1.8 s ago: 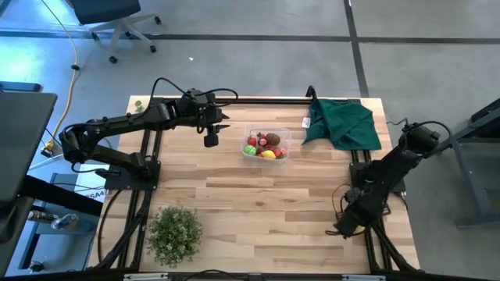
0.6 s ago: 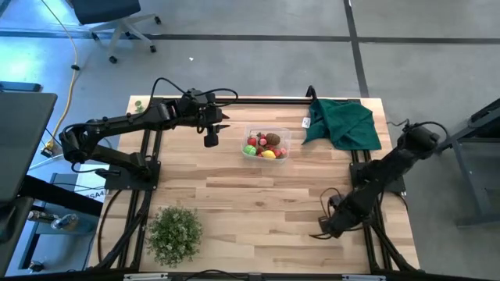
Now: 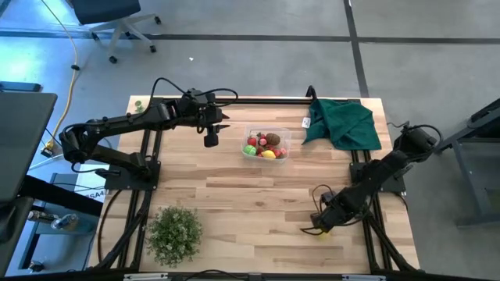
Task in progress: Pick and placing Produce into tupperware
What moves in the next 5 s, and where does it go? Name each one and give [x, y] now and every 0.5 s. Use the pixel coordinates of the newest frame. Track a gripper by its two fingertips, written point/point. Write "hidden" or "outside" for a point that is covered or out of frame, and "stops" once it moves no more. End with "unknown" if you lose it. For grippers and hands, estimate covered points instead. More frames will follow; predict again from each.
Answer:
yellow lemon: [323, 233] [328, 246] hidden hidden hidden hidden [322, 244] hidden hidden hidden hidden
robot's right gripper: [330, 224]/[330, 224] [333, 237]/[333, 237] [343, 248]/[343, 248] [340, 244]/[340, 244] [337, 243]/[337, 243] [327, 237]/[327, 237] [318, 239]/[324, 238] [324, 238]/[335, 234] [325, 241]/[335, 237] [322, 240]/[333, 237] [319, 234]/[329, 232]

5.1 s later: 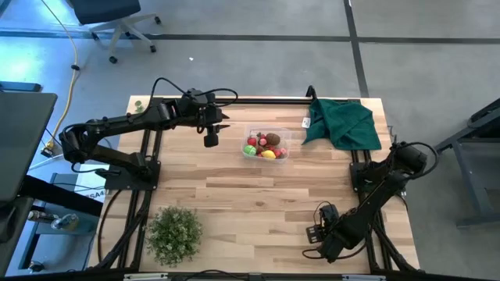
yellow lemon: hidden hidden hidden hidden hidden [315, 210] [305, 188] [291, 148] [281, 126] [279, 136] [278, 143]
robot's right gripper: [318, 233]/[328, 231] [313, 227]/[324, 226] [312, 223]/[322, 221] [314, 225]/[324, 224] [314, 225]/[324, 223] [309, 221]/[318, 219] [296, 195]/[303, 193] [284, 147]/[289, 144] [274, 129]/[280, 127] [271, 140]/[276, 135] [273, 148]/[278, 141]

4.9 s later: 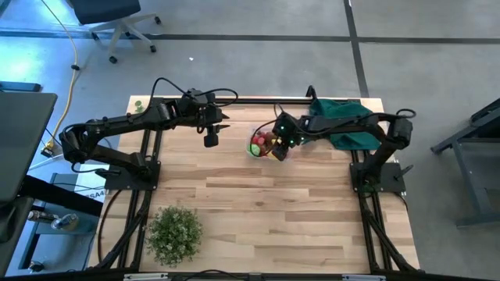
robot's right gripper: [273, 148]/[278, 142] [273, 148]/[278, 141] [274, 146]/[278, 138] [267, 130]/[271, 121] [316, 93]/[316, 93] [333, 110]/[333, 110] [342, 111]/[342, 111] [356, 112]/[356, 112] [340, 121]/[340, 121] [319, 136]/[319, 136] [316, 141]/[316, 141]

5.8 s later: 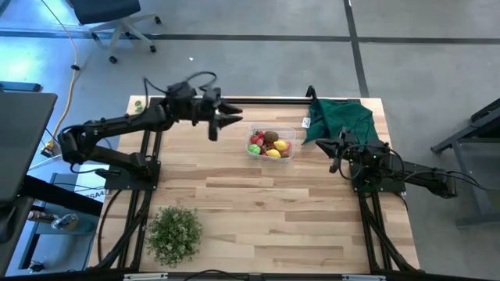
robot's left gripper: [243, 110]/[243, 116] [185, 102]/[185, 108] [166, 112]/[166, 113] [151, 111]/[151, 111] [135, 111]/[135, 111] [135, 114]/[135, 114] [174, 121]/[174, 121] [190, 130]/[190, 130] [195, 137]/[195, 137] stops

